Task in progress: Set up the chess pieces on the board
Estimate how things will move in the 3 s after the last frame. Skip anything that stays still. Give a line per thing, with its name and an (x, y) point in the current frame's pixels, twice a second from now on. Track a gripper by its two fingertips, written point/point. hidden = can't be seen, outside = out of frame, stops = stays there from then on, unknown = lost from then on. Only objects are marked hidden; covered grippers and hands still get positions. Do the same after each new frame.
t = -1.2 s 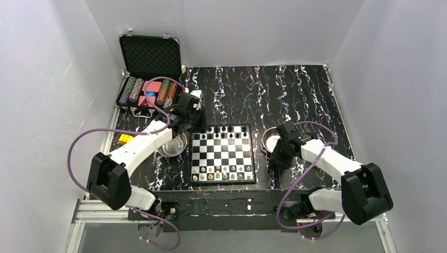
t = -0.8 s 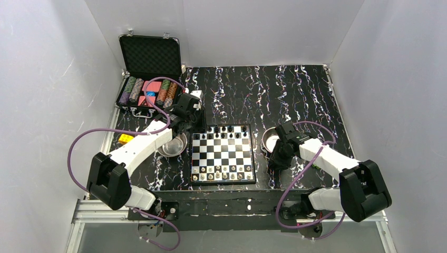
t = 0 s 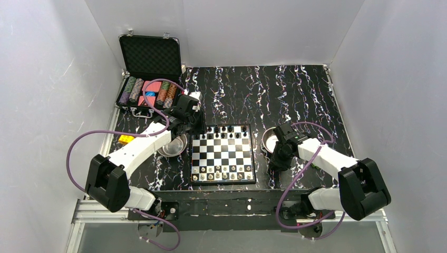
left gripper: (198, 133)/(205, 133) (198, 133)/(204, 132) (202, 119)/(208, 116) (220, 125)/(225, 122) (234, 133)/(238, 130) (237, 138)/(241, 135) (238, 139)/(242, 136)
right gripper: (270, 168)/(276, 171) (270, 166)/(275, 168) (257, 155)/(260, 158) (246, 150)/(248, 152) (238, 145)/(240, 148) stops

